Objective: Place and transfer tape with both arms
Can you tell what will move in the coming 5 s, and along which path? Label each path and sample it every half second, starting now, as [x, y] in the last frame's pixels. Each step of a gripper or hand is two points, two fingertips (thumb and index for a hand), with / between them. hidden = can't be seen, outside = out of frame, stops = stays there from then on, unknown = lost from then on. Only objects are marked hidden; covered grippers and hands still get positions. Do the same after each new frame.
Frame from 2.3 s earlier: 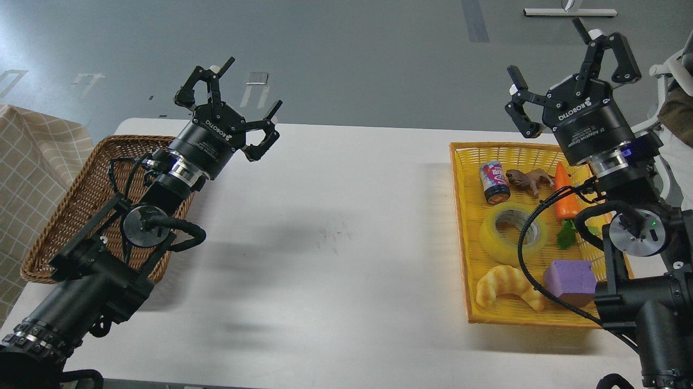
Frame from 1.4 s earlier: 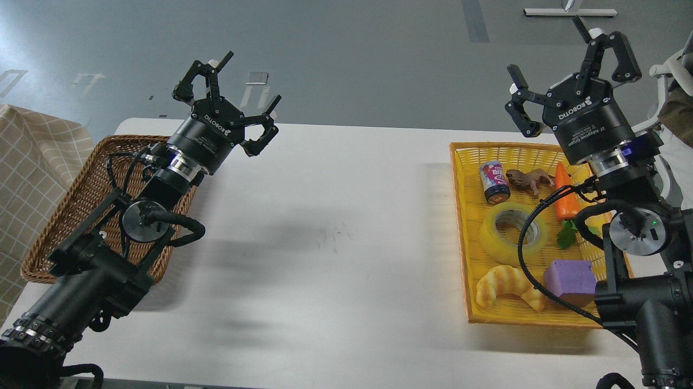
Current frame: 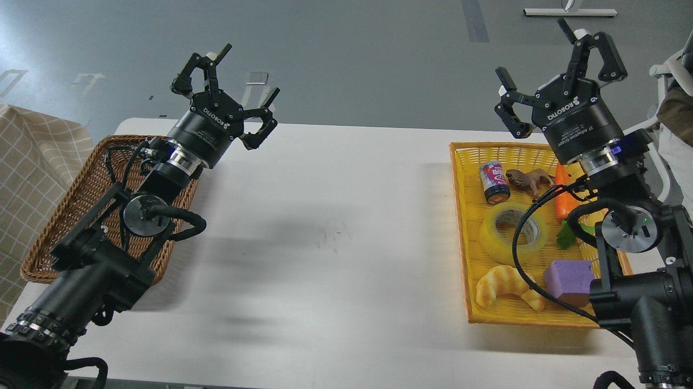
robot's right gripper: [563, 19]/[504, 64] [553, 18]/[497, 66] [549, 56]/[533, 102] [583, 89]/[600, 121] [577, 134]/[620, 142] [540, 186]/[584, 186] [532, 206]/[576, 199] [518, 220]/[560, 211] [516, 220]/[552, 213] [513, 227]/[545, 221] [519, 229]/[533, 226]

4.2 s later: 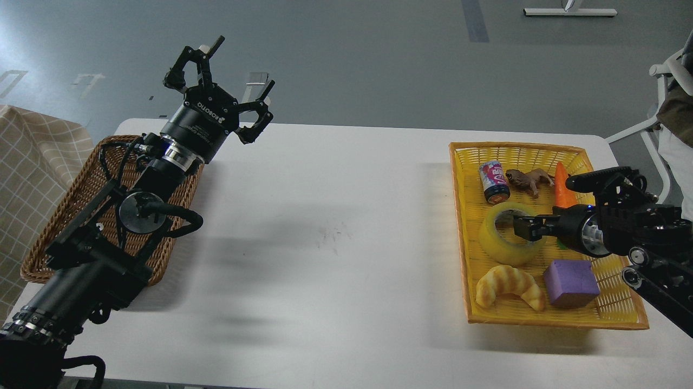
yellow tape roll: [513, 232] [513, 232] [507, 228] [498, 199] [480, 140] [416, 151] [376, 171] [355, 188] [340, 201] [337, 215] [346, 223]
robot's left gripper: [221, 40]/[267, 79] [221, 39]/[267, 79] [221, 39]/[267, 78] [219, 33]/[266, 73] [216, 27]/[264, 68] [207, 22]/[257, 62] [211, 21]/[261, 61] [210, 13]/[262, 55] [208, 12]/[260, 53] [208, 12]/[260, 53] [198, 7]/[252, 47]
robot's right gripper: [515, 221]/[549, 214] [513, 231]/[542, 225] [524, 225]/[526, 225] [526, 187]/[526, 187] [513, 120]/[513, 120] [432, 139]/[432, 139] [393, 160]/[393, 160] [369, 174]/[369, 174] [356, 190]/[356, 190] [352, 207]/[352, 207] [361, 210]/[361, 210]

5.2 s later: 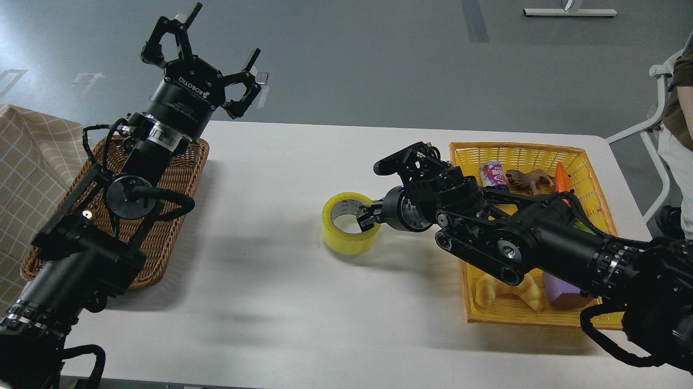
human hand: outside [630, 157]/[633, 168] [628, 155]/[632, 164] [617, 158]/[622, 168] outside [617, 146]/[622, 157] [618, 139]/[626, 152] [624, 133]/[630, 148] [629, 138]/[635, 152] [633, 144]/[640, 157] outside
robot's left gripper: [198, 7]/[252, 48] [199, 7]/[253, 48] [199, 6]/[253, 47] [201, 6]/[254, 48] [200, 9]/[251, 51] [195, 9]/[241, 55] outside/[238, 42] outside/[228, 28] [263, 14]/[247, 44] [302, 105]/[268, 105] [328, 150]/[291, 135]
robot's right gripper: [366, 211]/[366, 211] [357, 218]/[387, 204] [347, 213]/[383, 196] [359, 166]/[397, 153] [419, 94]/[454, 105] outside/[555, 20] outside outside/[590, 11] outside/[621, 23] outside/[618, 42] [692, 25]/[614, 58]

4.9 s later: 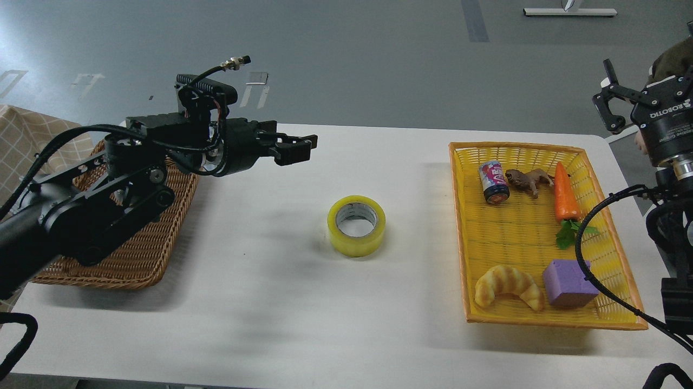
yellow tape roll: [356, 226] [356, 226] [356, 226] [356, 226] [356, 226] [357, 226] [363, 229] [310, 178] [244, 132] [165, 148] [133, 193]
robot's left gripper: [316, 141]/[279, 127] [362, 183]/[326, 164] [365, 202]/[328, 181] [365, 215]/[329, 195] [359, 217]/[327, 199] [342, 212]/[341, 211] [352, 211]/[352, 211] [323, 153]/[323, 153] [225, 114]/[225, 114] [147, 132]/[147, 132] [113, 180]/[113, 180]
robot's right gripper: [692, 23]/[614, 57] [691, 29]/[614, 61] [687, 37]/[612, 68] [687, 37]/[612, 68] [685, 42]/[611, 73] [685, 46]/[611, 76] stops

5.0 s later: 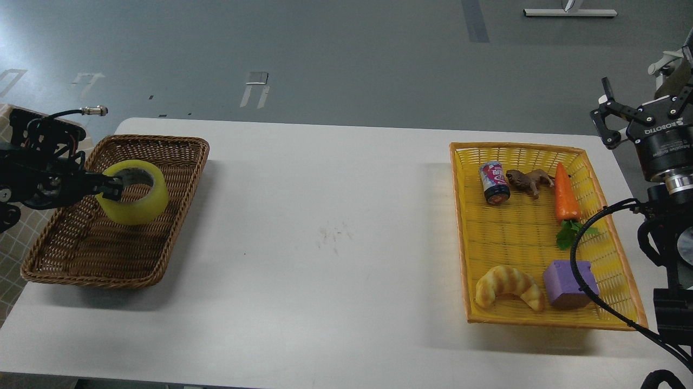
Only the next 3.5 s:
yellow tape roll: [133, 192] [124, 211] [125, 217] stops
robot's left gripper: [113, 178]/[113, 178] [103, 204]/[103, 204] [105, 209]/[105, 209] [123, 202]/[82, 202] [120, 110]/[85, 127] outside/[126, 5] outside outside/[299, 17]
robot's right gripper: [687, 48]/[612, 75] [686, 51]/[612, 79] [686, 52]/[612, 79] [686, 51]/[612, 79] [684, 52]/[610, 80] [684, 37]/[609, 68] outside/[581, 29] outside/[530, 23]

